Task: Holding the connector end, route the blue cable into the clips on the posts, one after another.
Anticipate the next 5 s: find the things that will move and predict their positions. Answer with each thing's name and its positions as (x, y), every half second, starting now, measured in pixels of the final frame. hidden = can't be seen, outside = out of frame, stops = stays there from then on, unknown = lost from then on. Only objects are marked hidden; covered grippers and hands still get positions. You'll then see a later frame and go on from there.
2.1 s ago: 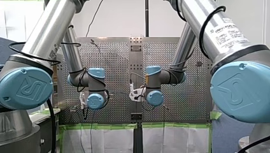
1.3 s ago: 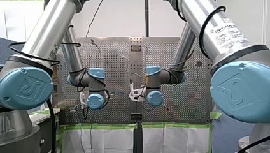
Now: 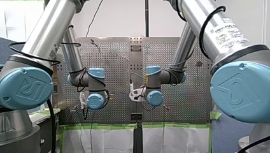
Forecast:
blue cable: (94, 111) (94, 111) (94, 111) (94, 111) (94, 111) (95, 109) (95, 106) (94, 103) (94, 93) (92, 85) (90, 83)
robot's left gripper: (106, 93) (106, 93) (106, 93) (106, 93) (106, 93) (104, 89) (103, 86) (101, 85) (102, 70) (98, 56) (95, 54)
robot's right gripper: (144, 91) (144, 91) (144, 91) (144, 91) (144, 91) (145, 97) (146, 103) (143, 87) (138, 68) (133, 59) (126, 60)

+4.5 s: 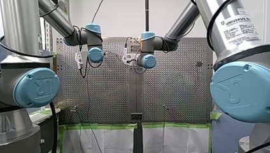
blue cable: (92, 85) (90, 83) (87, 81) (83, 79) (80, 77) (78, 76) (78, 75) (76, 75) stops
robot's left gripper: (98, 56) (95, 54) (91, 52) (86, 51) (84, 46) (86, 44) (85, 44) (85, 41) stops
robot's right gripper: (133, 59) (126, 60) (122, 57) (121, 57) (120, 52) (117, 52) (117, 48) (115, 48) (113, 43) stops

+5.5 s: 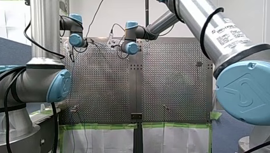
blue cable: (76, 76) (73, 76) (75, 76) (76, 76) (77, 75) (78, 76) (79, 76) (82, 76) (83, 76) (85, 75) (88, 75)
robot's left gripper: (86, 42) (86, 42) (86, 43) (85, 45) (85, 45) (85, 46) (84, 49) (84, 52) (85, 53) (89, 46) (90, 42)
robot's right gripper: (116, 45) (117, 45) (117, 46) (121, 46) (122, 45) (123, 45) (123, 46) stops

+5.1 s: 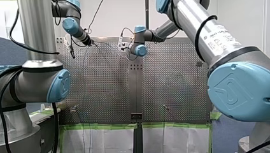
robot's left gripper: (90, 41) (88, 41) (90, 40) (90, 40) (90, 40) (92, 39) (97, 36) (102, 40) (103, 40) (103, 46) (104, 42)

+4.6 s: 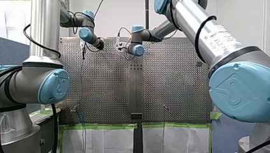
blue cable: (85, 74) (85, 74) (86, 74) (86, 74) (86, 74) (86, 74) (86, 74) (84, 75) (84, 76) (82, 77) (81, 84)
robot's left gripper: (103, 46) (104, 41) (104, 43) (103, 43) (102, 43) (103, 43) (107, 51) (111, 56) (111, 59) (114, 66) (117, 73)
robot's right gripper: (122, 47) (122, 47) (122, 47) (122, 47) (122, 47) (123, 48) (126, 51) (126, 58) (128, 63) (131, 69) (135, 76)

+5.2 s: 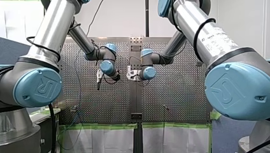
blue cable: (81, 87) (81, 87) (82, 86) (81, 85) (80, 85) (79, 82) (77, 78) (76, 76) (76, 74) (76, 73) (76, 72)
robot's left gripper: (119, 77) (119, 81) (124, 89) (126, 95) (128, 99) (132, 107) (136, 108) (144, 113) (148, 110) (148, 112) (151, 111)
robot's right gripper: (136, 78) (141, 85) (144, 91) (150, 101) (154, 108) (158, 108) (163, 110) (169, 112) (176, 115) (180, 113) (176, 113)

